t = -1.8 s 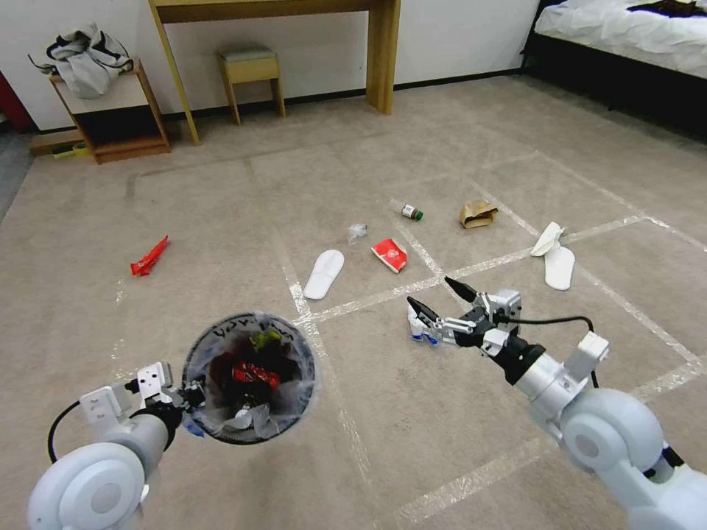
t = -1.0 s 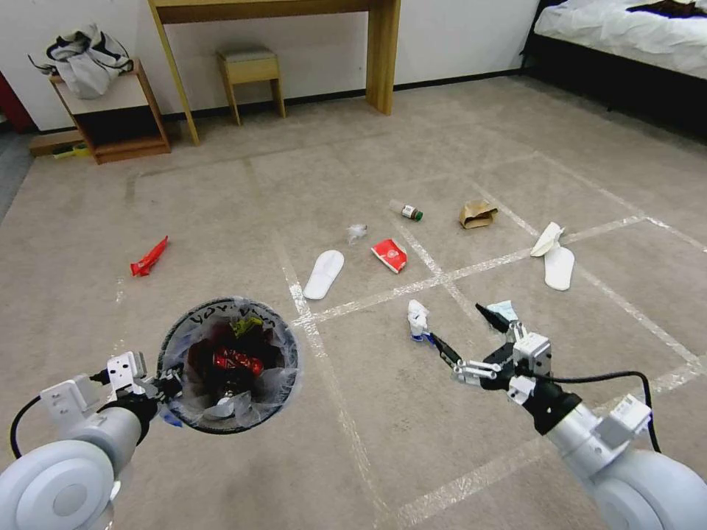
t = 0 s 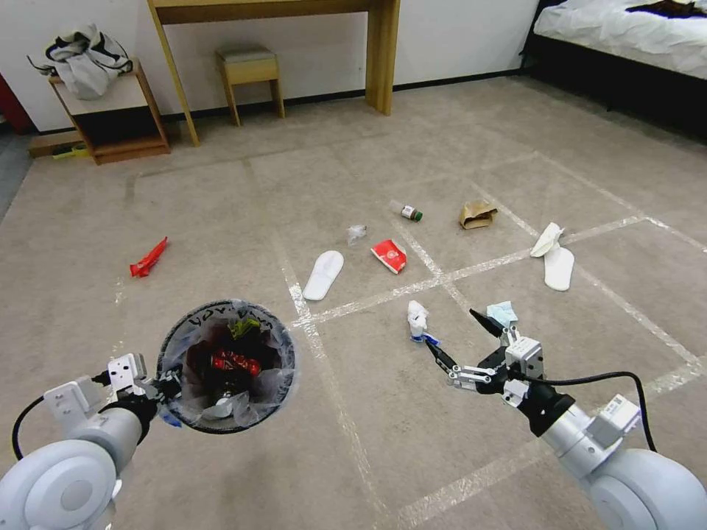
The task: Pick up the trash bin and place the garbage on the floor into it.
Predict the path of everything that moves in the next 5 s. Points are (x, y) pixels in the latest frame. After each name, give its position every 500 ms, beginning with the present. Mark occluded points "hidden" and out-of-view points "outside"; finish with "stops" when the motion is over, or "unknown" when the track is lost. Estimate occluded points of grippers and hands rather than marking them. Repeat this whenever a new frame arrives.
black trash bin with plastic liner: (228, 367) (230, 367) (225, 365) (237, 364) (249, 362) (259, 361) (266, 361) (274, 361) (253, 357) (232, 357) (229, 360)
white and blue crumpled wrapper: (421, 322) (426, 351) (430, 370) (430, 375) (431, 381) (433, 391) (436, 405) (439, 418) stops
light blue face mask: (503, 315) hidden hidden hidden (524, 371) (527, 379) (532, 391) (538, 404) stops
robot's left gripper: (177, 371) (178, 370) (175, 371) (199, 357) (206, 361) (205, 363) (219, 360) (227, 360) (203, 358) (184, 359) (185, 363)
robot's right gripper: (460, 333) (461, 333) (477, 315) (522, 313) (515, 322) (512, 327) (518, 328) (489, 345) (438, 365) (452, 387) (456, 404)

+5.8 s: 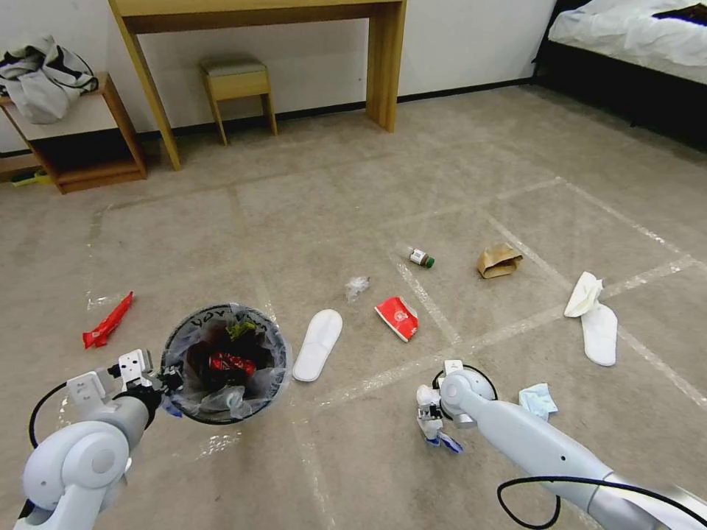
black trash bin with plastic liner: (225, 364) (232, 365) (236, 365) (267, 369) (313, 387) (348, 407) (370, 407) (377, 405) (373, 396) (371, 390) (371, 389)
white and blue crumpled wrapper: (439, 418) (437, 421) (442, 421) (460, 374) (488, 283) (444, 233) (394, 275) (380, 342) (372, 360) (367, 372) (367, 378)
robot's left gripper: (178, 367) (184, 368) (186, 369) (223, 366) (270, 381) (305, 397) (325, 401) (328, 394) (325, 386) stops
robot's right gripper: (444, 414) (434, 415) (436, 416) (458, 365) (496, 280) (437, 232) (389, 290) (380, 349) (372, 371) (372, 369) (378, 372)

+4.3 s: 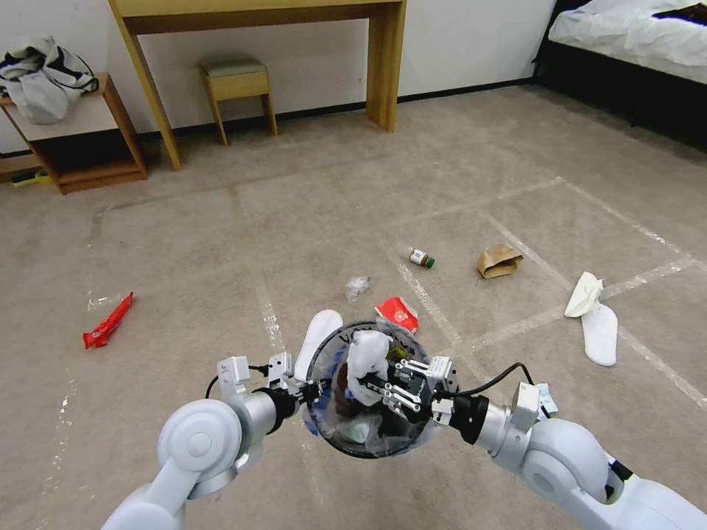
black trash bin with plastic liner: (371, 390) (371, 389) (371, 389) (373, 390) (375, 392) (358, 388) (337, 381) (336, 379) (349, 377) (354, 376) (346, 378)
white and blue crumpled wrapper: (367, 370) (367, 376) (367, 382) (372, 395) (380, 407) (366, 402) (349, 395) (349, 392) (362, 390) (368, 389) (360, 391)
robot's left gripper: (325, 386) (325, 387) (323, 388) (326, 388) (327, 391) (321, 387) (289, 381) (291, 378) (302, 368) (308, 371) (300, 374)
robot's right gripper: (370, 368) (376, 371) (378, 374) (388, 341) (386, 326) (401, 312) (444, 287) (537, 302) (596, 352) (587, 395) (540, 387)

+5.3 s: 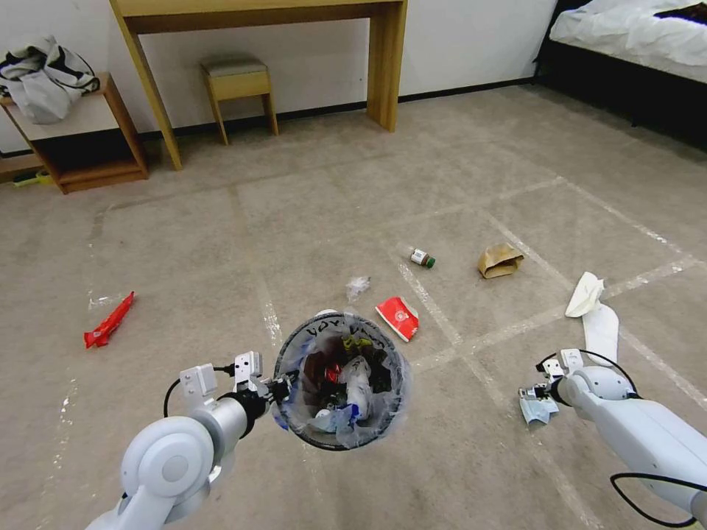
black trash bin with plastic liner: (339, 381) (336, 388) (339, 388) (341, 387) (341, 386) (341, 385) (344, 382) (351, 386) (361, 389) (379, 393) (385, 398)
white and blue crumpled wrapper: (353, 393) (350, 397) (352, 398) (354, 396) (355, 396) (355, 396) (359, 393) (365, 397) (375, 403) (398, 414) (406, 424)
light blue face mask: (538, 404) (538, 404) (539, 406) (543, 407) (542, 401) (542, 384) (536, 342) (503, 267) (455, 223) (369, 299) (368, 354)
robot's left gripper: (293, 376) (288, 382) (289, 384) (292, 380) (293, 379) (292, 382) (292, 376) (298, 375) (311, 379) (330, 391) (335, 395)
robot's right gripper: (541, 389) (539, 407) (540, 411) (547, 415) (553, 418) (554, 413) (551, 355) (526, 264) (455, 255) (386, 345) (395, 382)

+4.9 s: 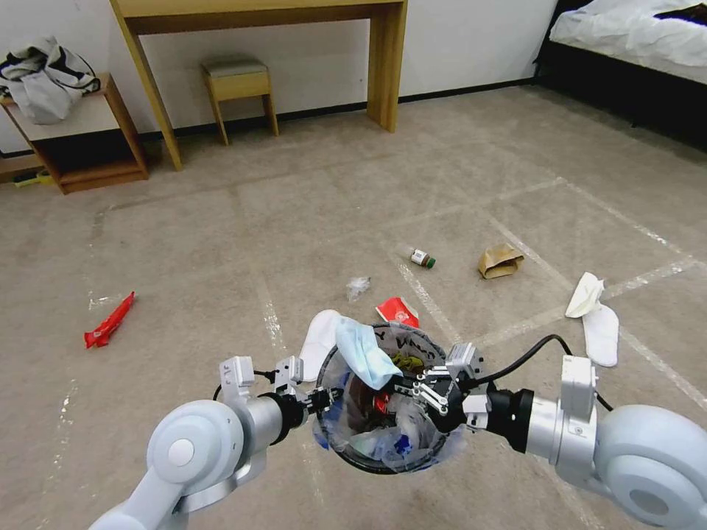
black trash bin with plastic liner: (386, 399) (384, 396) (379, 390) (376, 388) (361, 384) (335, 382) (315, 386) (304, 387) (299, 386) stops
white and blue crumpled wrapper: (408, 425) (401, 420) (398, 411) (395, 408) (380, 404) (353, 400) (333, 400) (321, 399) (315, 397) (308, 396) (308, 397)
light blue face mask: (366, 352) (372, 364) (356, 389) (363, 394) (354, 394) (326, 391) (306, 393) (294, 393) (288, 392) (282, 390) (282, 391)
robot's left gripper: (336, 395) (332, 395) (330, 390) (327, 388) (318, 386) (285, 382) (268, 388) (255, 391) (246, 389) stops
robot's right gripper: (392, 379) (400, 384) (399, 383) (398, 385) (405, 339) (439, 295) (468, 294) (472, 306) (465, 313) stops

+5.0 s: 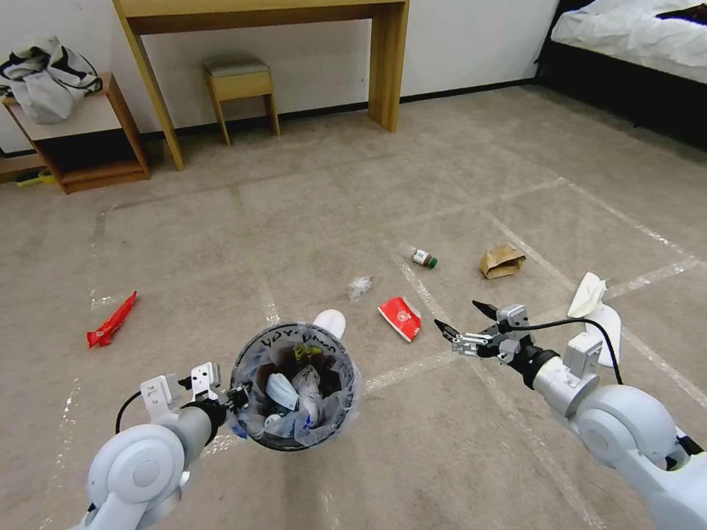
black trash bin with plastic liner: (294, 386) (291, 383) (293, 385) (294, 385) (294, 384) (294, 384) (294, 383) (283, 380) (265, 376) (249, 374) (236, 376)
white and blue crumpled wrapper: (308, 397) (305, 394) (306, 395) (306, 394) (306, 394) (306, 393) (306, 393) (295, 391) (278, 387) (263, 384) (254, 385)
light blue face mask: (282, 391) (280, 387) (281, 389) (281, 388) (281, 387) (281, 387) (281, 387) (270, 385) (253, 382) (239, 381) (228, 382)
robot's left gripper: (247, 387) (244, 385) (244, 385) (247, 384) (246, 384) (246, 385) (245, 384) (244, 383) (225, 380) (202, 376) (187, 385)
robot's right gripper: (463, 316) (463, 315) (458, 324) (460, 323) (460, 324) (460, 324) (460, 326) (460, 327) (458, 327) (457, 340) (453, 361)

